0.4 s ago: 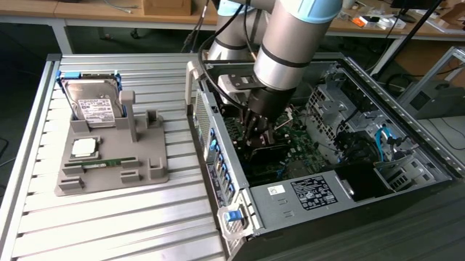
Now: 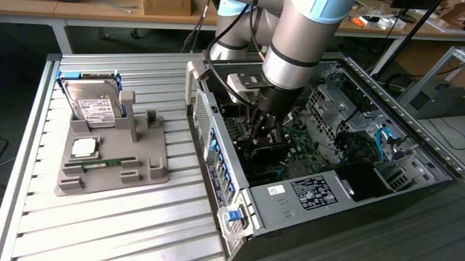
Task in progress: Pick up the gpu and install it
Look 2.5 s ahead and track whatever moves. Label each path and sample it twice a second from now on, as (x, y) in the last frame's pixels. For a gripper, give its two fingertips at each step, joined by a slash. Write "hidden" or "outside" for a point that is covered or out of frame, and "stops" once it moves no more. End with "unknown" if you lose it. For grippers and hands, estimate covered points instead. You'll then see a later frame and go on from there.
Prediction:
robot gripper: (251, 145)/(258, 146) (261, 144)/(268, 145) (270, 142)/(277, 143) (277, 141)/(284, 141) (284, 140)/(292, 140) (290, 139)/(297, 138)

